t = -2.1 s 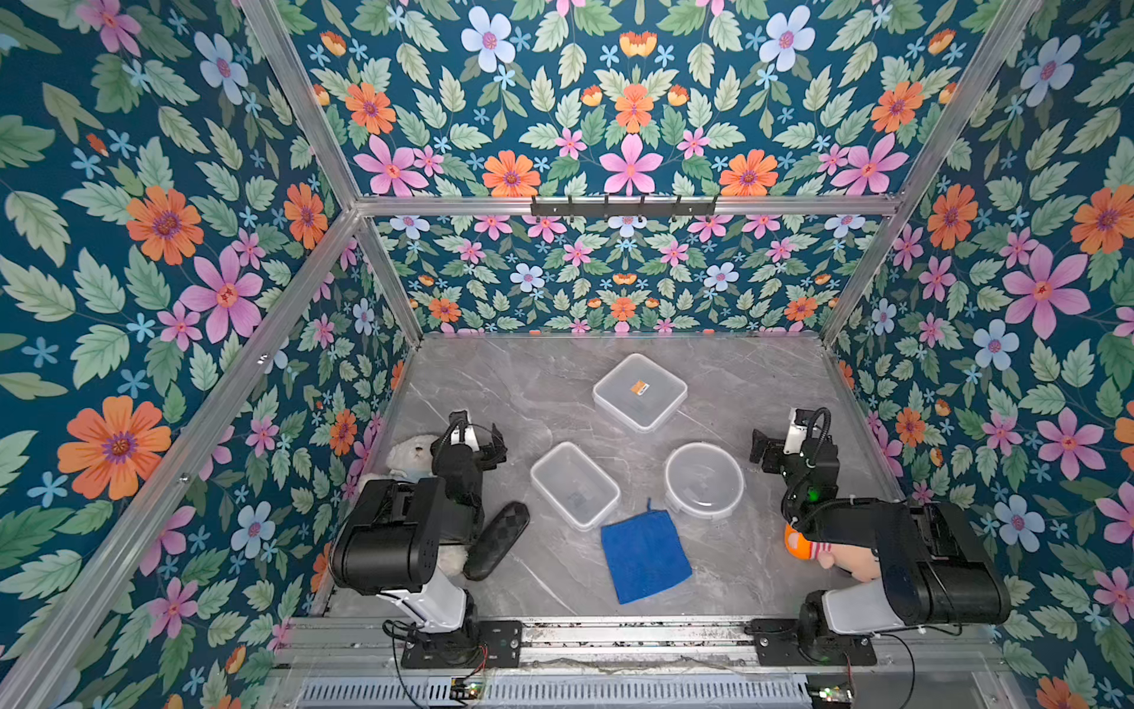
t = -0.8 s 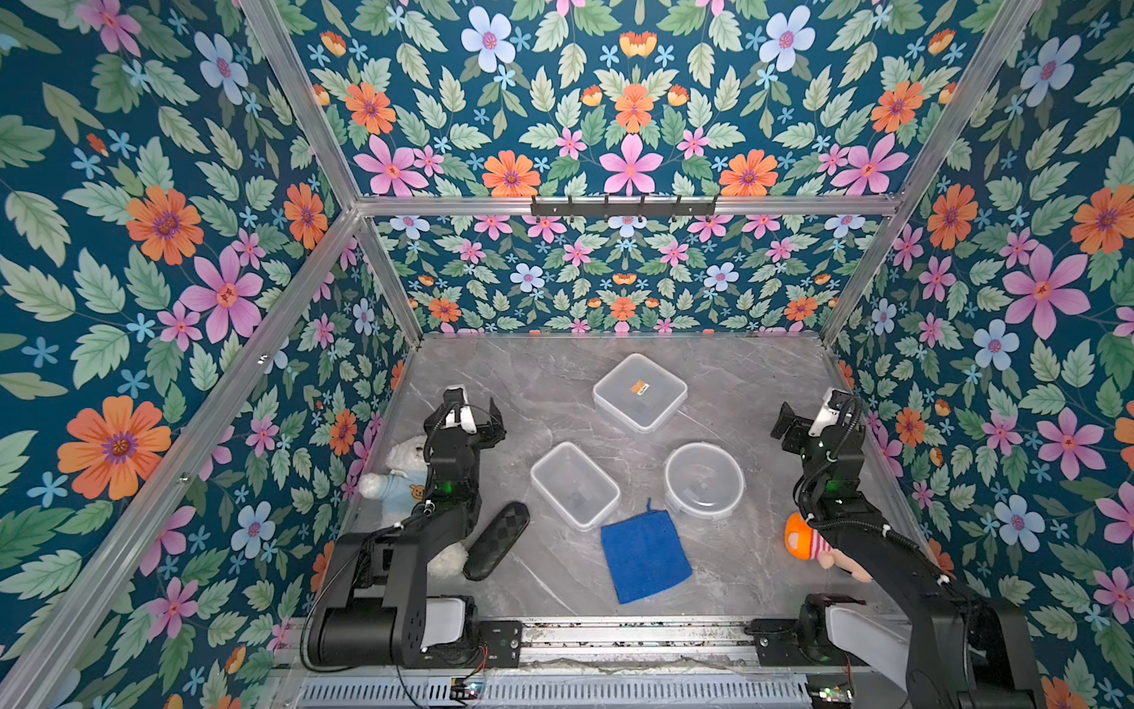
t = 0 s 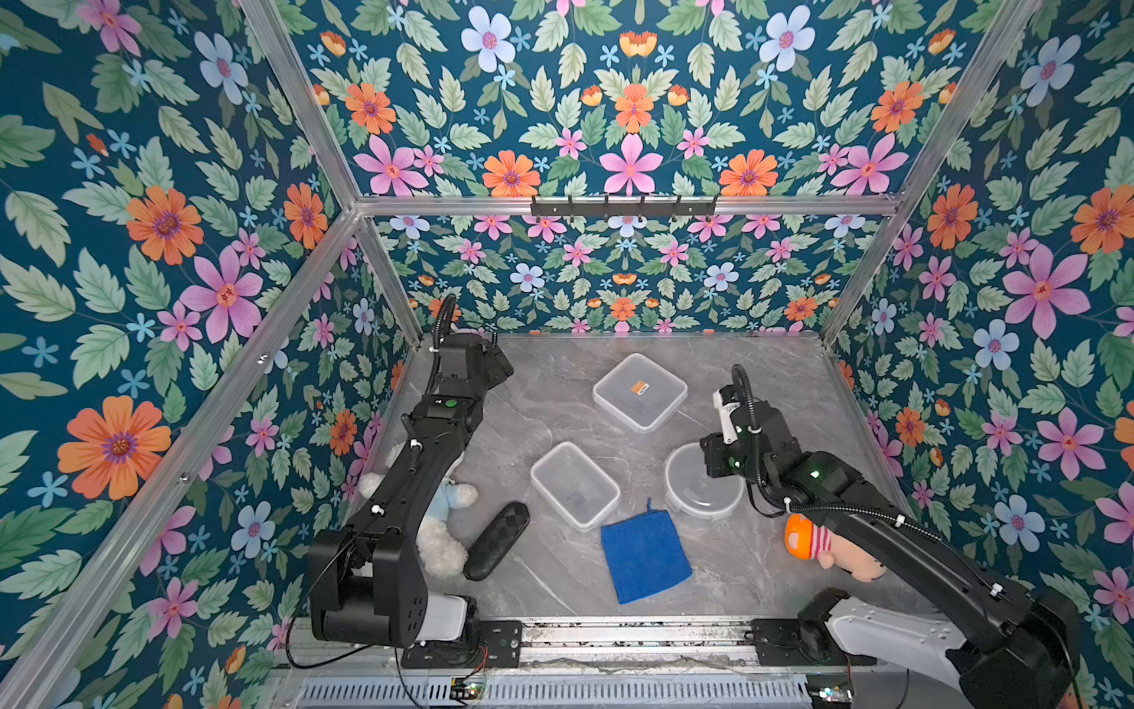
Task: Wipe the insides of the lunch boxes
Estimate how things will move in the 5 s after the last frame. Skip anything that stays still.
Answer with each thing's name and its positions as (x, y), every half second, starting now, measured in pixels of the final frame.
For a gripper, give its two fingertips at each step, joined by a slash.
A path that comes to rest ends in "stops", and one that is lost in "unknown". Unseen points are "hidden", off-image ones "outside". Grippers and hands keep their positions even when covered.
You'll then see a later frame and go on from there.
rectangular clear lunch box: (574, 486) (575, 486) (577, 486) (573, 482) (562, 472) (546, 453) (526, 429) (513, 414) stops
round clear lunch box: (703, 480) hidden hidden hidden hidden hidden hidden (780, 409) stops
robot's left gripper: (463, 370)/(496, 352) (522, 376)/(552, 366) (610, 451)/(638, 450) (630, 493)/(652, 493) (610, 520)/(633, 519) (562, 478)/(585, 476) (554, 436)/(578, 433) (596, 388)/(619, 383) (594, 382)/(617, 377) (588, 376)/(613, 369) (610, 374)/(631, 368)
robot's right gripper: (700, 444)/(707, 443) (676, 528)/(679, 528) (674, 498)/(677, 498) (716, 454)/(724, 456) (709, 458)/(717, 459) (708, 451)/(716, 453) (717, 423)/(732, 429) (665, 415)/(683, 426) (653, 376)/(670, 388) (653, 373)/(674, 386) (660, 380)/(674, 395)

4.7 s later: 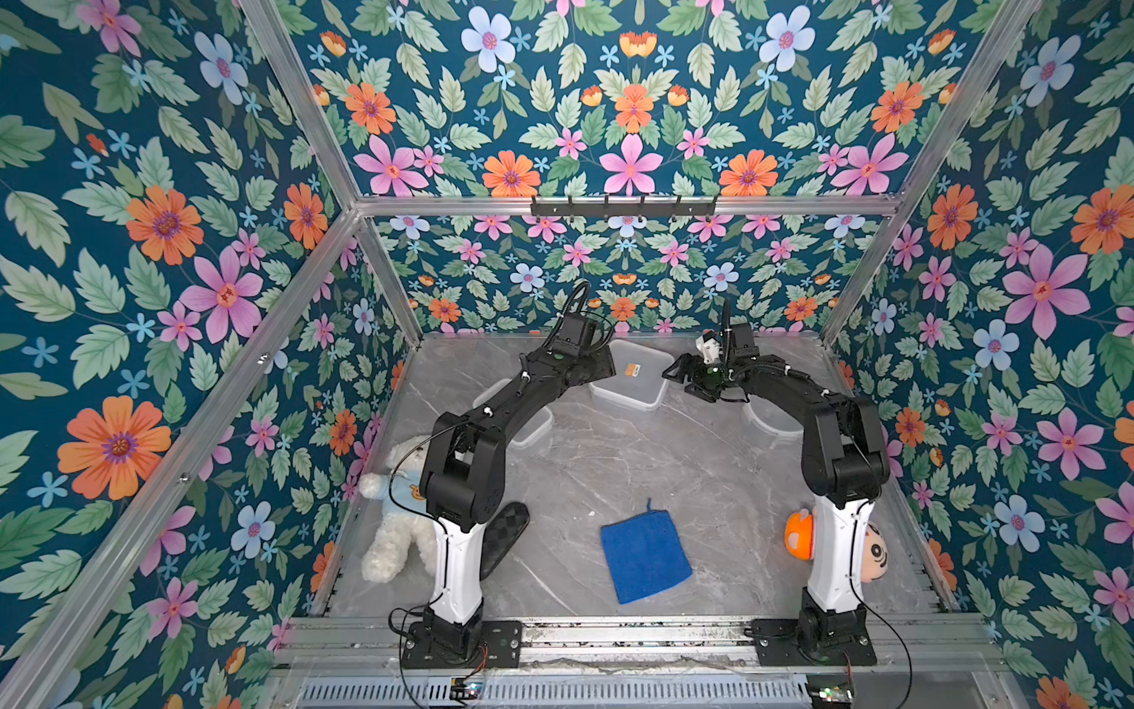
robot's left gripper: (588, 369)/(613, 363) (621, 369)/(641, 364) (628, 370)/(645, 365) (629, 370)/(645, 366) (631, 373)/(646, 369) (632, 373)/(647, 368) (630, 368)/(645, 364) (630, 363)/(644, 358) (628, 359)/(644, 354) (565, 355)/(588, 347) (586, 374)/(604, 364)
robot's right gripper: (663, 374)/(684, 389) (657, 376)/(670, 391) (657, 375)/(665, 388) (661, 376)/(664, 384) (665, 381)/(669, 388) (658, 379)/(667, 390) (656, 374)/(661, 383) (659, 371)/(664, 379) (667, 372)/(682, 383) (650, 379)/(650, 379) (640, 384)/(641, 384)

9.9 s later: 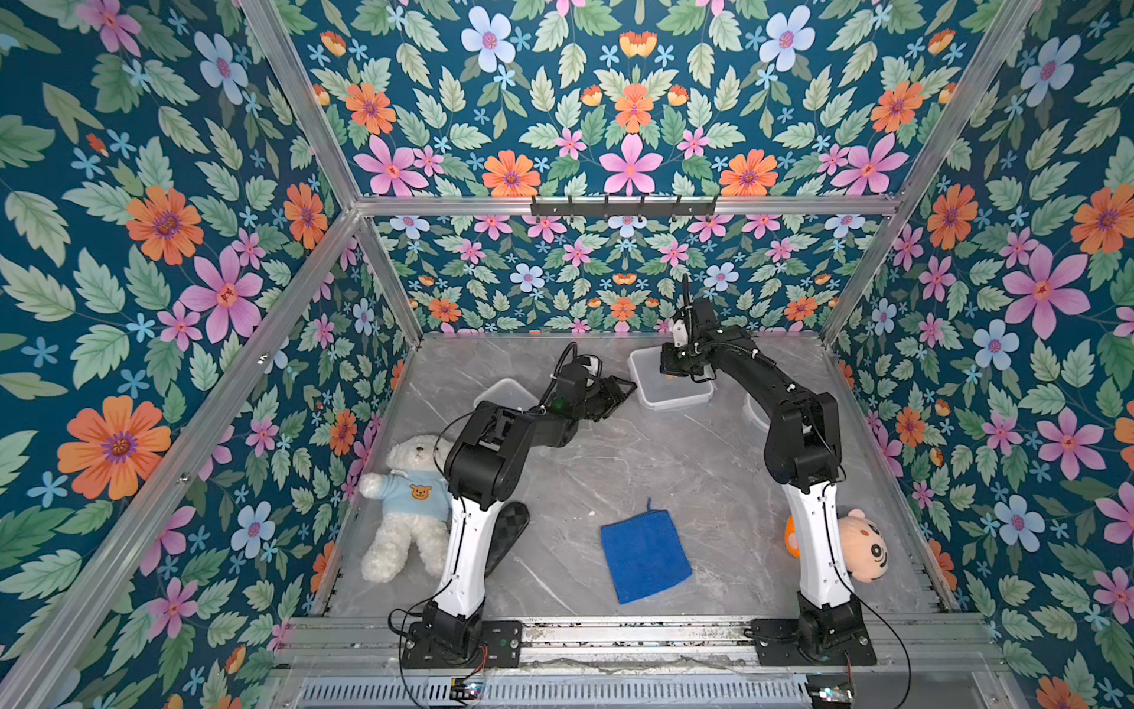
square clear lunch box with orange sticker: (670, 378) (671, 377) (671, 376) (672, 376) (673, 376) (674, 376) (675, 376) (675, 375) (674, 373) (659, 373) (638, 378)
rectangular clear lunch box: (512, 413) (498, 416) (483, 419) stops
robot's left gripper: (624, 395)/(634, 384) (633, 384)/(637, 374) (633, 381)/(636, 372) (633, 383)/(638, 373) (637, 382)/(641, 373) (635, 383)/(638, 376) (632, 384)/(635, 382) (623, 344)/(638, 337) (629, 347)/(647, 341) (627, 362)/(643, 356) (586, 385)/(604, 376)
robot's right gripper: (663, 372)/(664, 372) (664, 371)/(665, 372) (664, 372)/(664, 372) (664, 372)/(664, 372) (663, 372)/(664, 372) (662, 374)/(662, 374) (661, 372)/(662, 372) (699, 386)/(699, 386) (719, 404)/(720, 404) (712, 381)/(713, 381) (671, 372)/(672, 372)

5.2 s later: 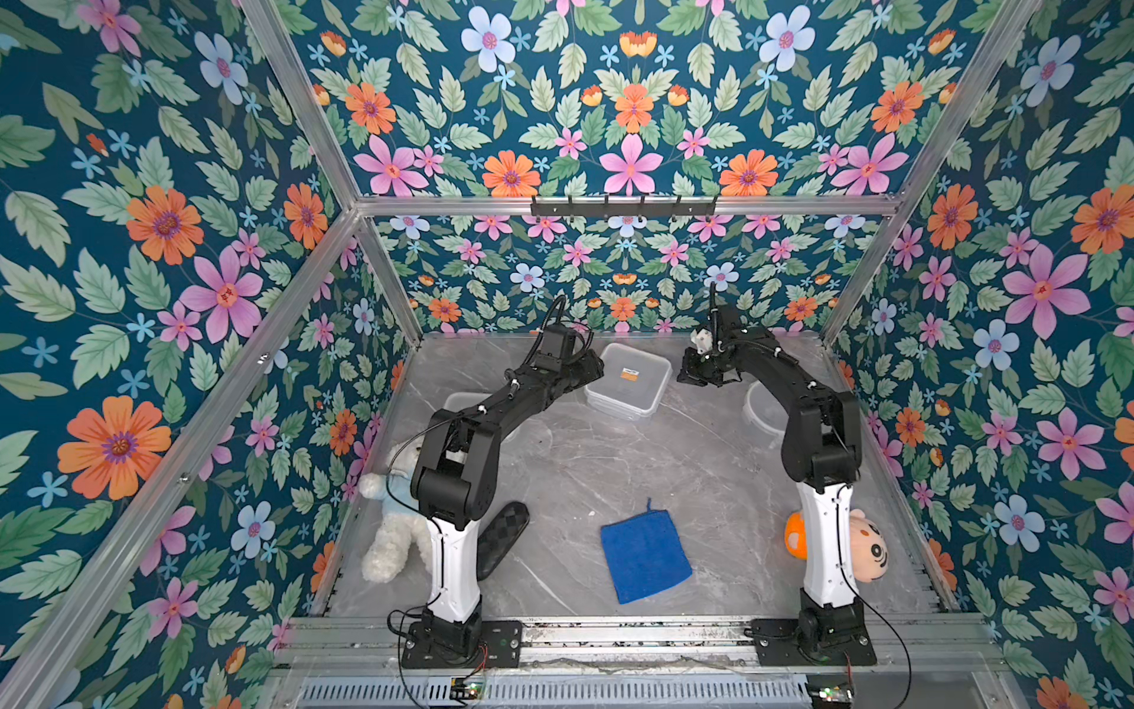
robot's left gripper: (582, 372)/(601, 363) (601, 370)/(620, 363) (622, 371)/(639, 365) (620, 369)/(637, 362) (621, 367)/(637, 361) (622, 367)/(638, 361) (624, 369)/(639, 363) (624, 369)/(639, 363) (620, 360)/(637, 353) (578, 368)/(596, 361) (593, 375)/(609, 366)
robot's right gripper: (678, 379)/(679, 379) (664, 396)/(671, 404) (660, 389)/(665, 398) (662, 385)/(665, 397) (659, 373)/(661, 385) (655, 373)/(656, 383) (656, 375)/(656, 380) (655, 378)/(657, 389) (661, 369)/(663, 376) (645, 363)/(645, 364) (648, 380)/(649, 381)

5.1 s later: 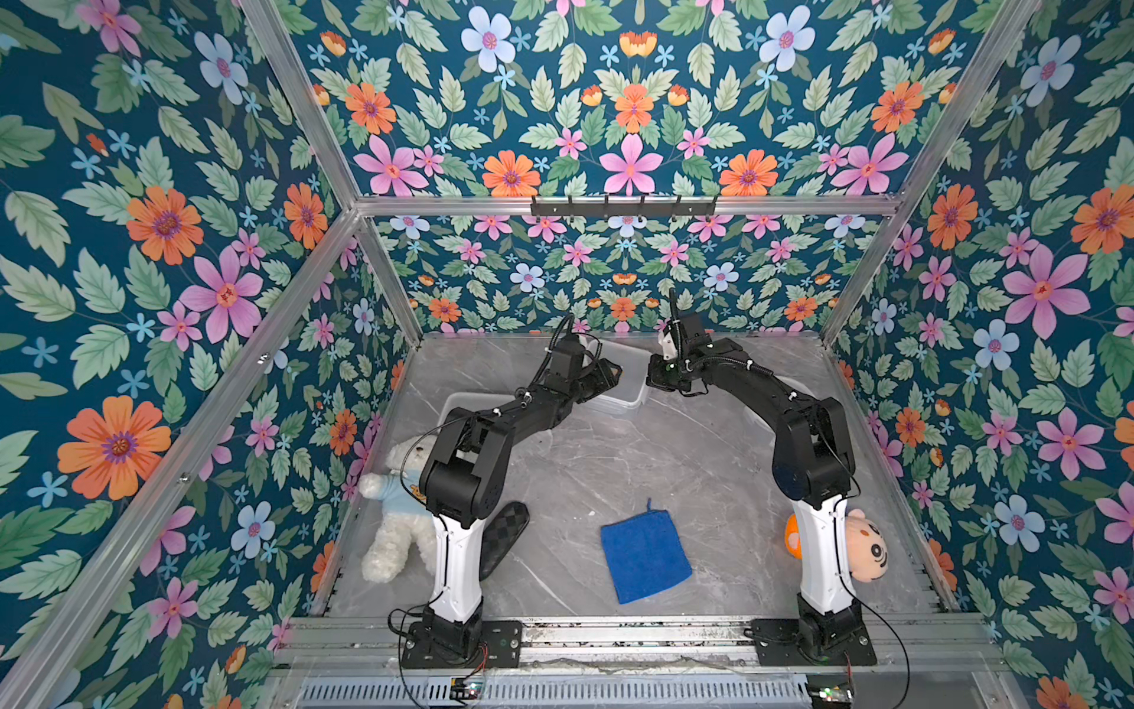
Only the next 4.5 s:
square clear lunch box with orange sticker: (613, 374) (611, 376) (611, 374) (650, 379) stops
robot's left gripper: (605, 379)/(620, 370) (570, 342)/(589, 333) (571, 374)/(588, 363) (606, 382)/(621, 371) (608, 384)/(620, 372) (613, 387)/(621, 376) (612, 385)/(616, 380) (610, 389)/(616, 383) (605, 402)/(615, 396) (611, 392)/(621, 382)

